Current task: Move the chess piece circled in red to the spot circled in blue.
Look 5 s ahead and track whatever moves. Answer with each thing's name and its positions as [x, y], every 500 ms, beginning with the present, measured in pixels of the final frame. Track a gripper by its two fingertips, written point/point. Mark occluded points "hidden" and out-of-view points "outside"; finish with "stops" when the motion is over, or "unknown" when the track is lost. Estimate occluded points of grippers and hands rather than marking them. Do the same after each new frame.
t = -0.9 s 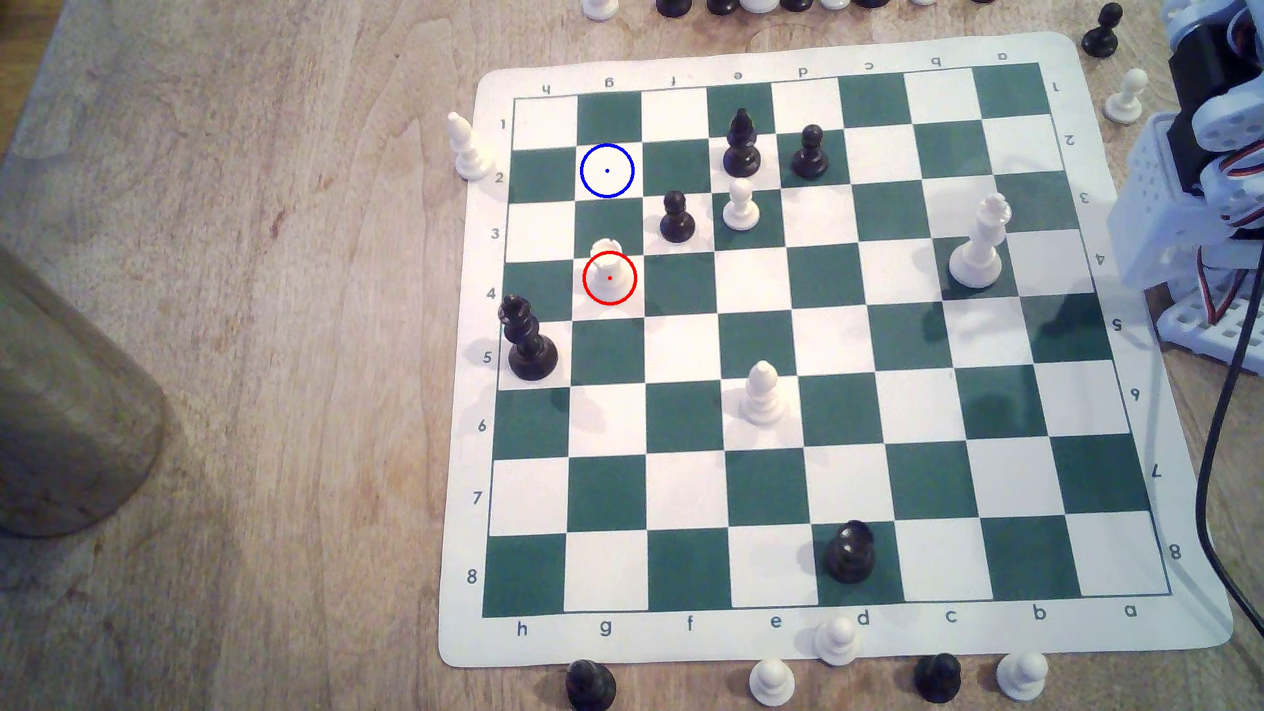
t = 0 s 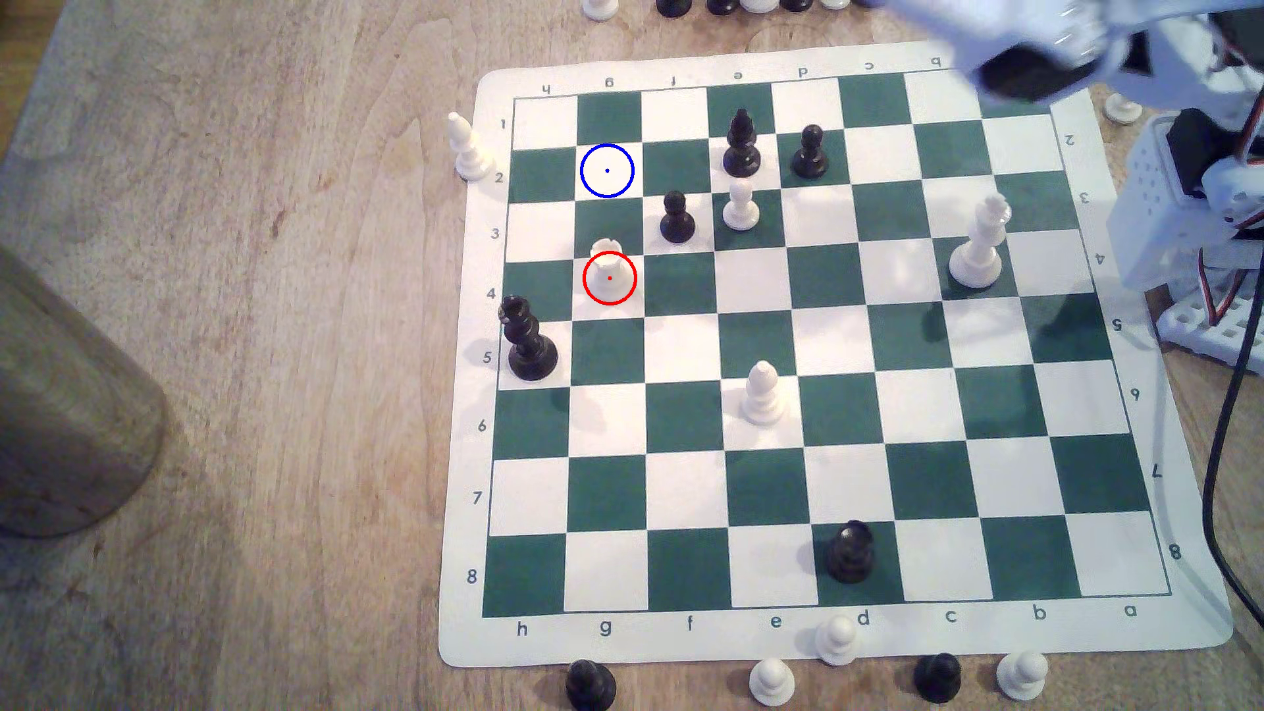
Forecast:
white rook: [610, 271] [610, 271] [610, 271] [610, 271] [610, 271] [610, 271] [610, 271] [612, 266] [601, 185] [588, 122] [590, 127]
gripper: outside [728, 111]/[731, 124] [657, 205]/[660, 239] [634, 245]/[633, 285] [614, 247]/[612, 286] [598, 239]/[595, 276] [600, 246]/[598, 279] [601, 252]/[600, 268] [577, 152]/[575, 166] [586, 105]/[582, 119] [589, 113]/[585, 126]

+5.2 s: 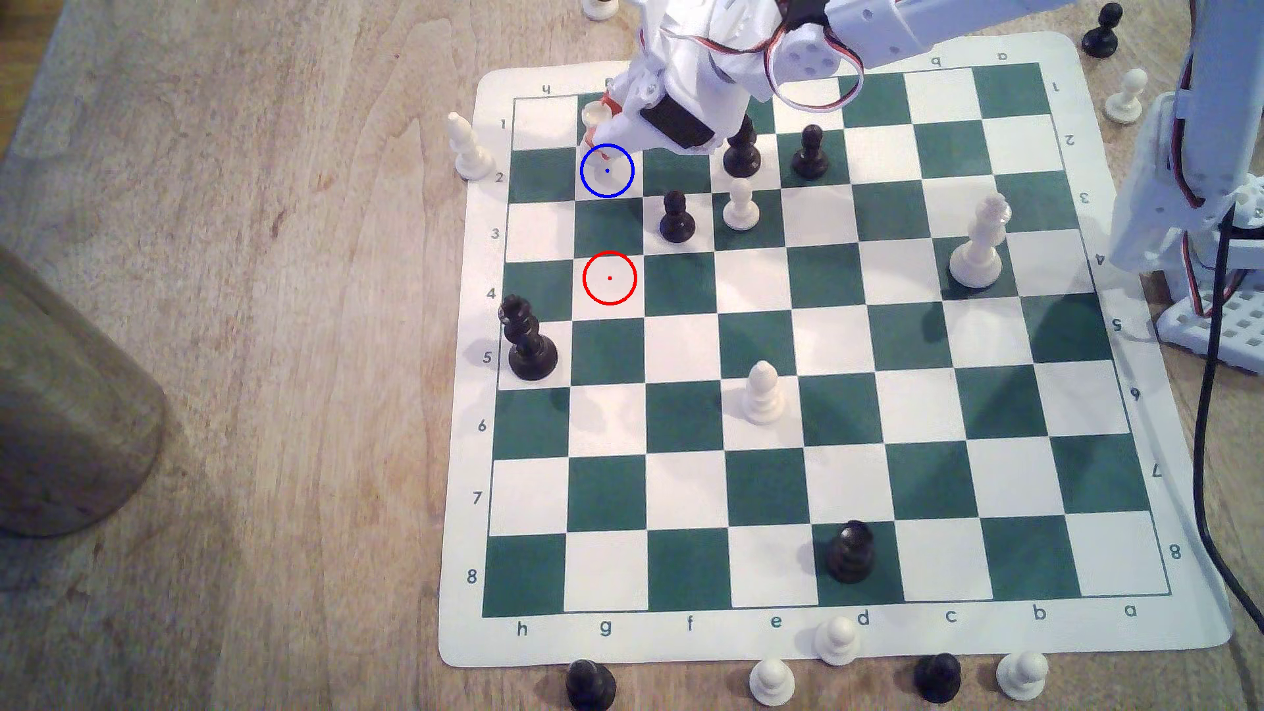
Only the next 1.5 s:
gripper: [592, 116]/[588, 129] [596, 130]/[592, 143] [599, 138]/[596, 151] [603, 143]/[595, 168]

